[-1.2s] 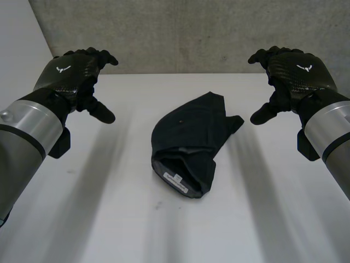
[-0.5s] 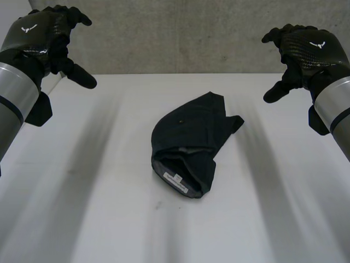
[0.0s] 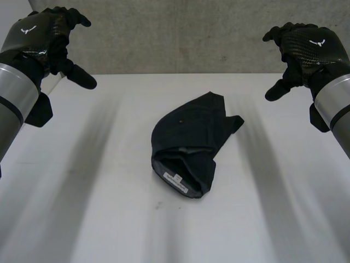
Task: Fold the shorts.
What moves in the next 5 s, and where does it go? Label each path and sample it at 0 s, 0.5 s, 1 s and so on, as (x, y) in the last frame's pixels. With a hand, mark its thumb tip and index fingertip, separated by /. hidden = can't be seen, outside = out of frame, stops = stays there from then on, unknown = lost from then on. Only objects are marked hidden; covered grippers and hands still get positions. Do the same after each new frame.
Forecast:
dark navy shorts: (191, 141) (191, 141) (191, 141) (191, 141) (191, 141) (191, 141) (191, 141) (191, 141) (192, 141) (203, 139) (245, 131)
left robot hand: (95, 86)/(90, 25) (96, 88)/(91, 27) (97, 90)/(90, 20) (99, 93)/(91, 22) (102, 100)/(95, 30) (104, 104)/(97, 35) (104, 106)/(98, 37) (107, 110)/(102, 43) (109, 111)/(104, 45) (110, 112)/(106, 46) (115, 119)/(111, 56)
right robot hand: (267, 98)/(264, 40) (267, 98)/(264, 40) (266, 99)/(264, 36) (272, 101)/(271, 37) (273, 101)/(274, 38) (272, 103)/(273, 39) (272, 105)/(271, 42) (270, 110)/(269, 49) (229, 130)/(223, 91) (208, 141)/(200, 121) (283, 122)/(278, 93)

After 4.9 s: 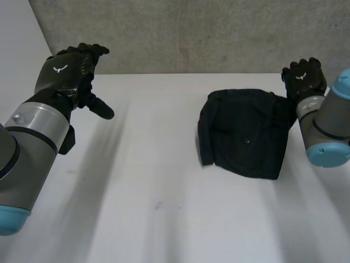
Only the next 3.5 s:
dark navy shorts: (245, 131) (246, 133) (246, 131) (247, 130) (241, 116) (212, 142) (172, 136) (173, 142)
left robot hand: (112, 116)/(108, 52) (125, 131)/(124, 71) (129, 135)/(129, 76) (132, 139)/(134, 81) (180, 165)/(179, 122) (177, 151)/(178, 120) (114, 126)/(120, 100) (114, 136)/(120, 84)
right robot hand: (287, 107)/(284, 81) (269, 182)/(252, 142) (267, 171)/(253, 143) (265, 159)/(253, 144) (232, 82)/(223, 72) (224, 103)/(216, 90) (248, 138)/(241, 117) (252, 147)/(238, 108)

